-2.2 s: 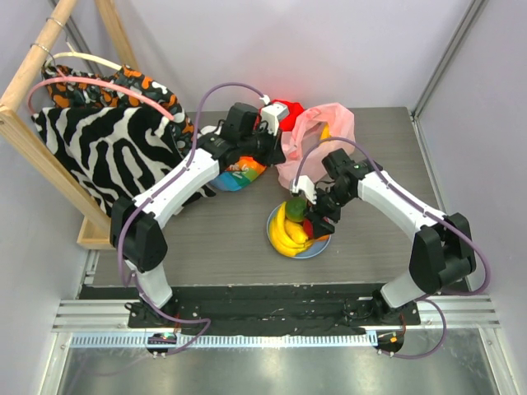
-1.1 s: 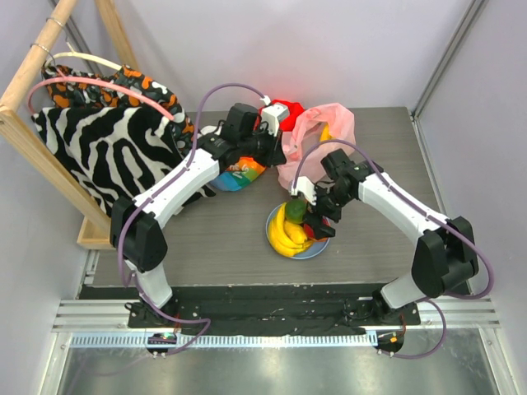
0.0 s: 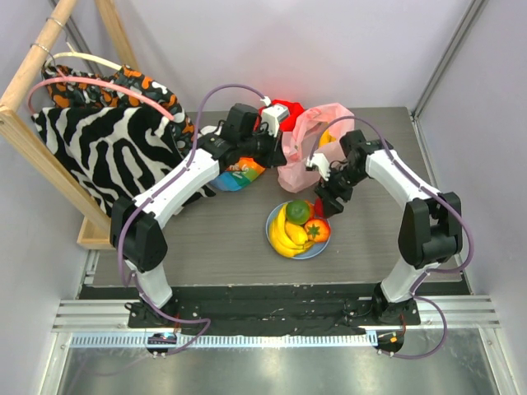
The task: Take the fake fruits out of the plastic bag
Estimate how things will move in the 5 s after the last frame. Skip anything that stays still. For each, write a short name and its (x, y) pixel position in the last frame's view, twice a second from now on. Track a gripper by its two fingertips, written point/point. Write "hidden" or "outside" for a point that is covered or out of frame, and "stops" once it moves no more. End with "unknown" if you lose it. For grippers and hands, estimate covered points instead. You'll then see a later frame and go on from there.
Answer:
red apple: (324, 207) (322, 216) (321, 221) (322, 223) (323, 226) (324, 227) stops
curved yellow banana bunch: (283, 233) (280, 235) (278, 236) (277, 236) (276, 235) (275, 235) stops
orange tomato with green stem: (317, 230) (313, 237) (311, 240) (310, 242) (309, 243) (308, 244) (304, 247) stops
small yellow mango: (296, 233) (292, 236) (289, 237) (288, 237) (288, 238) (287, 238) stops
robot's right gripper: (324, 215)/(329, 200) (322, 226)/(327, 212) (320, 235)/(327, 218) (322, 233)/(329, 214) (324, 234)/(330, 216) (323, 231)/(328, 218) (321, 235)/(325, 224) (319, 235)/(325, 225) (316, 234)/(326, 219) stops

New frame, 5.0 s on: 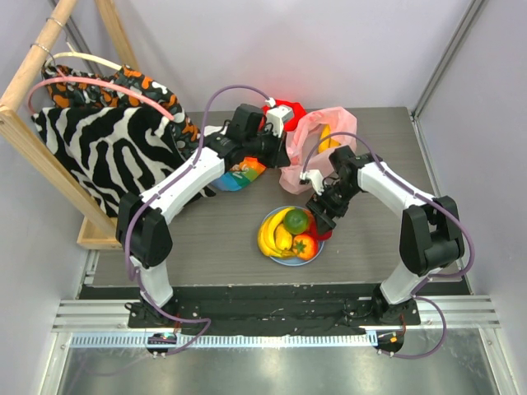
pair of yellow bananas: (327, 138) (327, 138) (327, 138) (327, 140) (327, 142) (328, 147) (326, 149) hidden (322, 150) stops
pink plastic bag: (318, 148) (318, 148) (318, 148) (318, 150) (318, 152) stops
robot's left gripper: (290, 163)/(290, 163) (290, 163)/(290, 163) (291, 162)/(291, 162) (290, 160)/(290, 160) (292, 170)/(292, 170) (301, 186)/(301, 186) (302, 185)/(302, 185) (302, 182)/(303, 182) (303, 177)/(303, 177) (303, 176)/(303, 176) (301, 172)/(301, 172)
robot's right gripper: (318, 234)/(327, 219) (316, 235)/(323, 220) (316, 227)/(325, 210) (325, 167)/(336, 158) (317, 149)/(328, 148) (323, 146)/(343, 144) (314, 157)/(333, 152) (318, 171)/(332, 158) (318, 157)/(331, 141) (316, 156)/(323, 144) (319, 152)/(320, 151)

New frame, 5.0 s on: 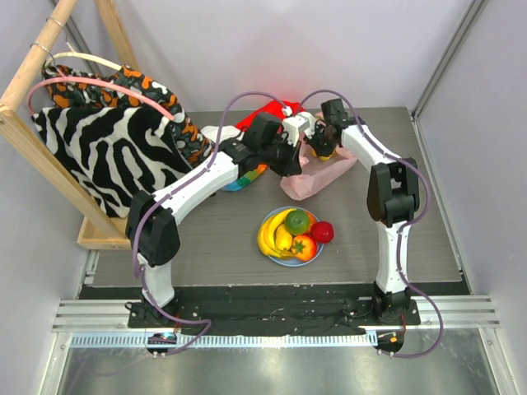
pair of yellow bananas: (323, 148) (323, 130) (302, 174) (289, 202) (278, 194) (270, 192) (260, 196) (267, 208) (272, 212) (279, 214) (282, 215)
pink plastic bag: (319, 156) (338, 141) (336, 129) stops
robot's left gripper: (300, 171)/(300, 171) (297, 142)/(297, 142) (276, 108)/(300, 120) (234, 123)/(260, 137) (254, 202)/(270, 199) (265, 193)/(267, 193) (248, 199)/(252, 200) (258, 206)/(263, 206) (263, 210)/(269, 210) (269, 210)/(275, 211) (274, 208)/(279, 210)
robot's right gripper: (319, 152)/(320, 151) (325, 135)/(326, 133) (308, 185)/(309, 183) (302, 224)/(301, 220) (282, 220)/(282, 217) (278, 217)/(279, 212) (306, 200)/(327, 173) (323, 184)/(351, 168) (325, 190)/(353, 174) (326, 191)/(355, 176) (327, 194)/(355, 179)

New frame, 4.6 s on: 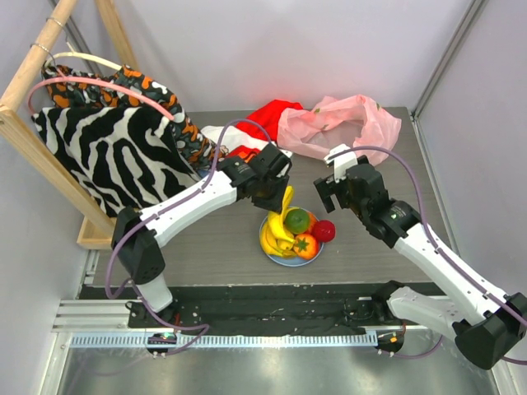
red apple: (324, 231) (325, 230) (344, 227) (343, 223) (336, 224) (334, 225) (334, 219) (327, 219) (323, 226) (320, 229) (320, 230)
pair of yellow bananas: (282, 215) (282, 216) (284, 220) (284, 221) (284, 221) (284, 221) (284, 221) (284, 220) (284, 219) (284, 216) (252, 213)
robot's left gripper: (273, 208)/(279, 210) (273, 208)/(281, 211) (269, 208)/(288, 214) (271, 202)/(296, 209) (256, 164)/(282, 167) (251, 160)/(277, 163) stops
robot's right gripper: (326, 192)/(355, 177) (327, 194)/(355, 179) (327, 194)/(355, 179) (356, 212)/(381, 197) (344, 234)/(362, 218) (334, 234)/(346, 224) (337, 224)/(343, 219) (332, 223)/(337, 217) (327, 231)/(332, 226) (325, 238)/(333, 233) (323, 240)/(334, 233)

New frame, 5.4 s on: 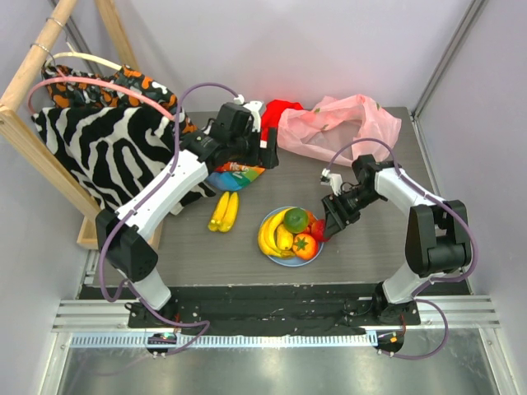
pair of yellow bananas: (224, 211) (224, 211) (223, 212) (225, 213) (228, 213) (245, 193) (261, 176) (267, 191) (278, 204) (287, 210) (292, 211)
robot's left gripper: (251, 158)/(277, 162) (228, 174)/(253, 178) (201, 203)/(222, 211) (204, 218)/(221, 220) (220, 221)/(221, 221) (245, 197)/(247, 198) (247, 175)/(250, 177) (262, 184)/(264, 186) (268, 201)/(269, 204) (286, 210)/(286, 213) (288, 210)/(288, 213)

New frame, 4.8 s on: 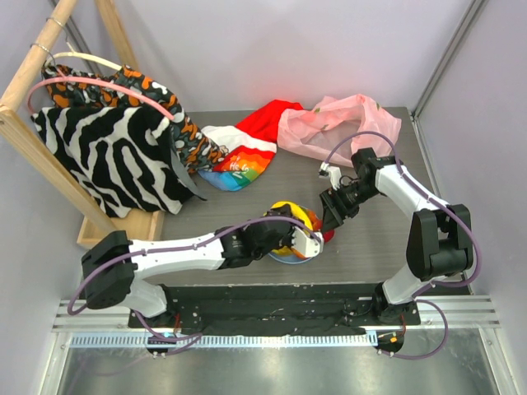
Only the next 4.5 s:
red apple: (323, 231) (323, 232) (323, 232) (323, 232) (323, 232) (325, 235) (338, 248) (360, 263) (375, 274) (381, 275)
pair of yellow bananas: (291, 213) (292, 199) (294, 178) (269, 196) hidden hidden hidden hidden (264, 193) (264, 193)
robot's left gripper: (288, 210)/(288, 213) (283, 206)/(283, 209) (289, 176)/(290, 178) (266, 196)/(268, 198) (272, 205)/(275, 206) (269, 210)/(275, 214) (261, 205)/(283, 220) (259, 196)/(283, 213) (215, 155)/(243, 172) (244, 172)/(252, 190)
robot's right gripper: (322, 231)/(332, 223) (322, 231)/(332, 223) (322, 231)/(332, 223) (322, 231)/(333, 222) (323, 231)/(333, 222) (323, 231)/(333, 222) (323, 231)/(333, 222) (325, 225)/(336, 217) (354, 245)/(363, 226) (348, 236)/(361, 219)

